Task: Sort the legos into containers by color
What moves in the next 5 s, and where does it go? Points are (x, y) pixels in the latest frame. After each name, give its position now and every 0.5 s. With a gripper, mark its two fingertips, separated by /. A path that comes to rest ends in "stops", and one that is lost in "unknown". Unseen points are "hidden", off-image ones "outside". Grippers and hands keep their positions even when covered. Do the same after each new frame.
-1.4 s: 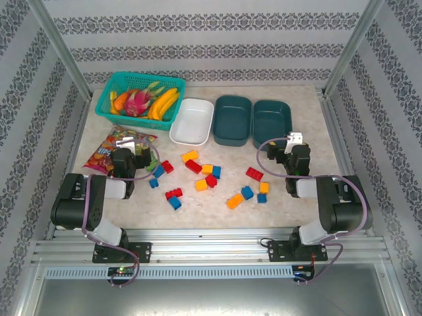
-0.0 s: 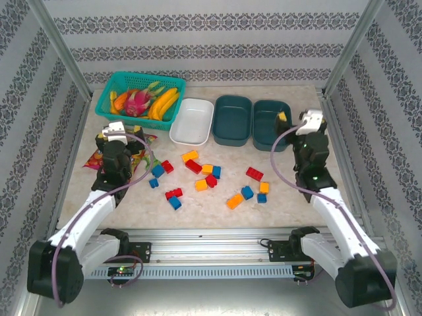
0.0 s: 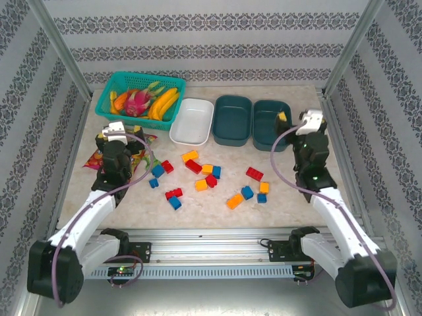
small orange lego brick: (264, 188) (264, 188) (264, 188) (264, 188) (265, 187) (269, 164) (271, 136) (269, 132) stops
robot's left gripper: (108, 132)/(135, 128) (134, 138)/(157, 131) (154, 154)/(174, 147) (186, 174)/(205, 175) (193, 177)/(211, 179) (200, 153)/(220, 155) (214, 119)/(233, 117) (227, 110)/(246, 109) (206, 122)/(226, 120) (151, 169)/(172, 162) (144, 191)/(161, 184)
robot's right gripper: (283, 114)/(310, 117) (267, 148)/(289, 156) (260, 181)/(282, 186) (258, 186)/(275, 190) (258, 188)/(268, 190) (265, 163)/(273, 165) (269, 134)/(275, 137) (264, 131)/(274, 135) (265, 104)/(280, 110) (222, 162)/(237, 158) (207, 184)/(221, 177)

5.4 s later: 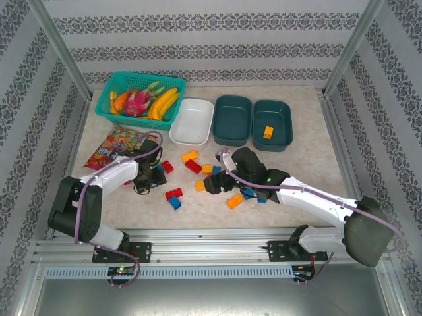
small blue lego brick: (154, 183) (154, 183) hidden hidden hidden (193, 132) stops
long red lego brick: hidden hidden hidden (255, 174) (255, 174) (255, 174) (255, 174) (255, 174) (257, 173) (260, 171) (253, 161)
robot's left gripper: (147, 188)/(161, 183) (150, 186)/(159, 183) (149, 185)/(156, 183) (160, 144)/(167, 142) (188, 125)/(194, 124) (187, 133)/(198, 131) (186, 117)/(206, 115) (176, 159)/(195, 158) (175, 158)/(194, 156) (182, 155)/(200, 153) (183, 150)/(202, 148)
robot's right gripper: (204, 182)/(218, 175) (204, 182)/(218, 175) (205, 181)/(218, 175) (208, 142)/(224, 140) (228, 127)/(243, 133) (234, 131)/(248, 137) (244, 152)/(265, 161) (244, 172)/(265, 172) (251, 176)/(267, 172) (257, 173)/(265, 172) (248, 160)/(255, 159)

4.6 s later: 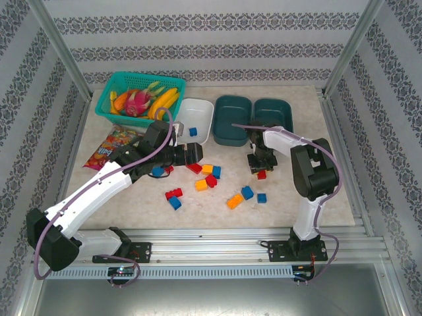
long red lego brick: (261, 171) (250, 157) (239, 142) (229, 129) stops
blue lego brick: (158, 171) (158, 171) (158, 171) (158, 171) (158, 171) (158, 171) (157, 166) (157, 162) (157, 157) (174, 145) (186, 138)
robot's left gripper: (183, 155)/(201, 153) (185, 144)/(204, 142) (185, 124)/(204, 119) (178, 129)/(196, 123) (143, 172)/(158, 161) (147, 177)/(159, 165) (149, 179)/(159, 168) (149, 183)/(157, 174) (151, 164)/(159, 157) (181, 134)/(190, 131) (181, 139)/(190, 139)
robot's right gripper: (258, 173)/(264, 172) (243, 152)/(251, 151) (230, 127)/(236, 128) (223, 124)/(237, 126) (206, 142)/(220, 140) (200, 171)/(214, 167) (200, 171)/(213, 167) (199, 170)/(212, 166) (205, 156)/(219, 153) (226, 127)/(241, 130) (230, 129)/(245, 133)

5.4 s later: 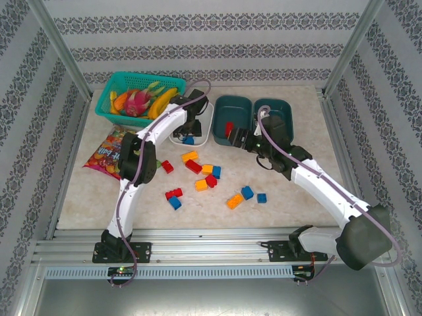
long orange lego brick: (235, 201) (235, 201) (235, 201) (235, 195) (246, 162) (265, 138) (264, 135) (264, 135) hidden hidden hidden
robot's left gripper: (180, 136)/(194, 136) (179, 128)/(203, 127) (176, 162)/(196, 165) (174, 163)/(194, 166) (181, 154)/(200, 153) (198, 135)/(217, 132) (204, 136)/(222, 133) (194, 135)/(213, 130) (166, 157)/(185, 148) (161, 176)/(176, 167) (163, 172)/(173, 165)
robot's right gripper: (232, 134)/(247, 139) (240, 164)/(255, 173) (230, 194)/(243, 206) (233, 200)/(239, 206) (238, 159)/(244, 164) (264, 130)/(271, 133) (258, 135)/(267, 137) (260, 127)/(273, 130) (223, 132)/(238, 129) (199, 182)/(216, 170) (200, 179)/(218, 167)

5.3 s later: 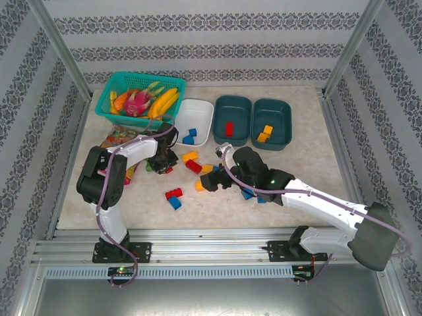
small red lego brick: (167, 167) hidden hidden hidden hidden (221, 135) stops
robot's left gripper: (164, 170)/(170, 167) (195, 134)/(202, 132) (224, 127)/(230, 127) (221, 131)/(228, 131) (220, 130)/(229, 131) (220, 123)/(230, 123) (199, 117)/(215, 114) (161, 169)/(178, 165) (155, 173)/(171, 168) (151, 172)/(168, 168) (148, 171)/(165, 170)
robot's right gripper: (202, 176)/(220, 166) (233, 134)/(254, 135) (253, 123)/(273, 131) (256, 127)/(275, 136) (255, 128)/(273, 138) (256, 130)/(275, 139) (225, 150)/(246, 148) (213, 182)/(231, 176) (193, 181)/(214, 183) (193, 179)/(207, 195) (198, 181)/(205, 194)

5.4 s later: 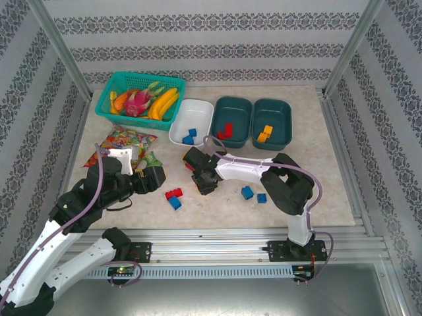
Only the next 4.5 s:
small orange lego brick: (201, 185) hidden (282, 132) (281, 134) (279, 137) (278, 138) (278, 138) (278, 138) (278, 138) hidden
blue lego brick: (175, 203) (175, 203) (175, 203) (175, 203) (175, 203) (175, 203) (175, 203) (175, 203) hidden (198, 124)
robot's left gripper: (147, 172)/(165, 171) (173, 153)/(191, 153) (207, 132)/(225, 132) (208, 132)/(225, 132) (184, 151)/(202, 148) (163, 203)/(180, 194) (169, 209)/(183, 198) (171, 207)/(179, 202) (172, 180)/(179, 176) (189, 130)/(196, 127)
robot's right gripper: (199, 183)/(202, 189) (231, 140)/(237, 146) (280, 133)/(286, 136) (273, 137)/(281, 141) (262, 124)/(278, 129) (212, 192)/(227, 183) (211, 203)/(224, 190) (209, 203)/(222, 190) (207, 176)/(223, 165) (224, 132)/(241, 133)

